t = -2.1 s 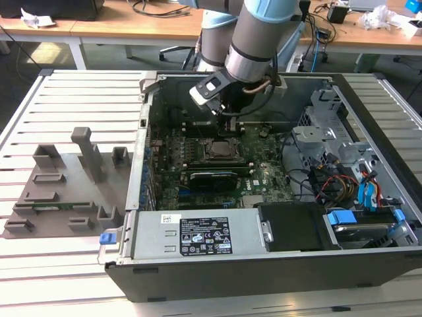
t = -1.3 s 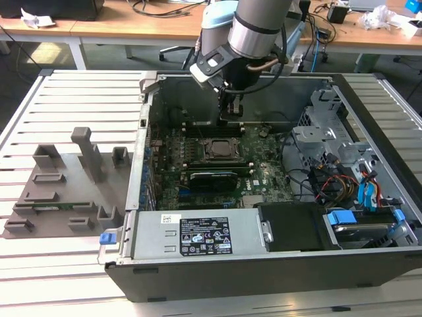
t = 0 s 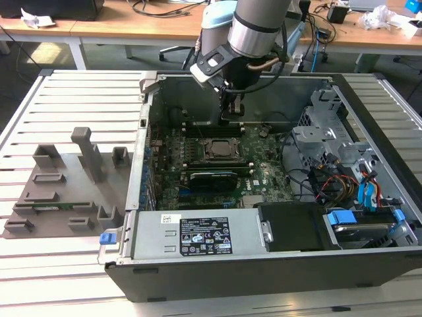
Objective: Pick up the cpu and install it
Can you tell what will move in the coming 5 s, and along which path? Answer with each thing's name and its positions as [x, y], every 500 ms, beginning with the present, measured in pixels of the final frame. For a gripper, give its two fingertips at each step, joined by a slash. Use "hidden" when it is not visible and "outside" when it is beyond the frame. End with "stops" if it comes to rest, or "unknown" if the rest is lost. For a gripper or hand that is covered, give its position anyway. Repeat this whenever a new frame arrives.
gripper: [222, 133]/[222, 133] [230, 133]/[230, 133] stops

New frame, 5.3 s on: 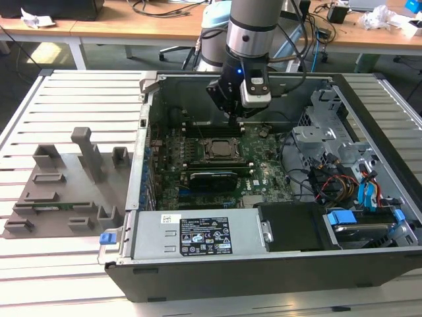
gripper: [230, 134]/[230, 134] [230, 135]/[230, 134] [230, 135]/[230, 135] [230, 135]/[230, 135] [230, 135]/[230, 135] [230, 135]/[230, 135] [224, 135]/[224, 135] [213, 135]/[212, 135] [201, 135]/[200, 135] [189, 132]/[188, 132] [188, 130]/[187, 130]

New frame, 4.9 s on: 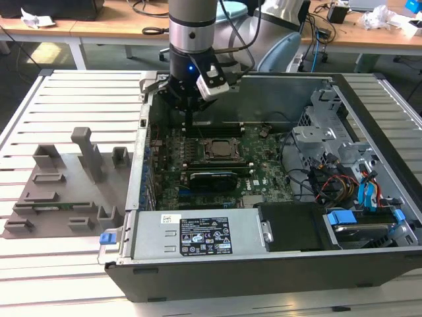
metal CPU socket lever: [199, 130] [200, 130] [203, 129] [210, 129] [215, 131] stops
gripper: [188, 130]/[187, 130] [189, 129]/[189, 129] [197, 129]/[197, 129] [206, 129]/[205, 129] [210, 129]/[210, 129] [210, 129]/[210, 129] [210, 130]/[210, 130] stops

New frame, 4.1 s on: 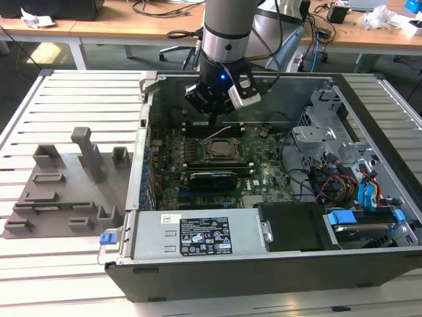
gripper: [210, 131]/[210, 131] [209, 132]/[209, 132] [209, 132]/[209, 132] [209, 134]/[209, 134] [209, 136]/[209, 136] [210, 136]/[210, 136] [212, 136]/[211, 136] [214, 137]/[213, 137] [217, 138]/[216, 138] [220, 140]/[220, 140] [222, 142]/[222, 142]

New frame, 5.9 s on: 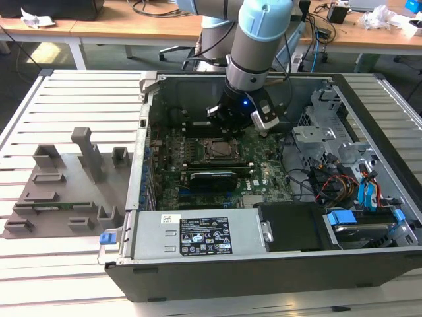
gripper: [226, 144]/[225, 144] [226, 142]/[226, 142] [222, 141]/[221, 141] [219, 140]/[219, 140] [219, 140]/[219, 140] [222, 140]/[221, 140] [221, 139]/[221, 139] [213, 138]/[213, 138] [211, 134]/[211, 134] [211, 137]/[210, 137] [210, 138]/[210, 138]

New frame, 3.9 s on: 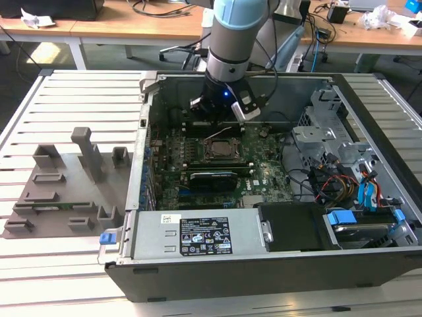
gripper: [211, 135]/[211, 135] [211, 136]/[210, 136] [210, 138]/[210, 138] [211, 139]/[210, 139] [211, 140]/[211, 140] [214, 140]/[214, 140] [216, 141]/[216, 141] [219, 141]/[218, 141] [220, 141]/[220, 141] stops

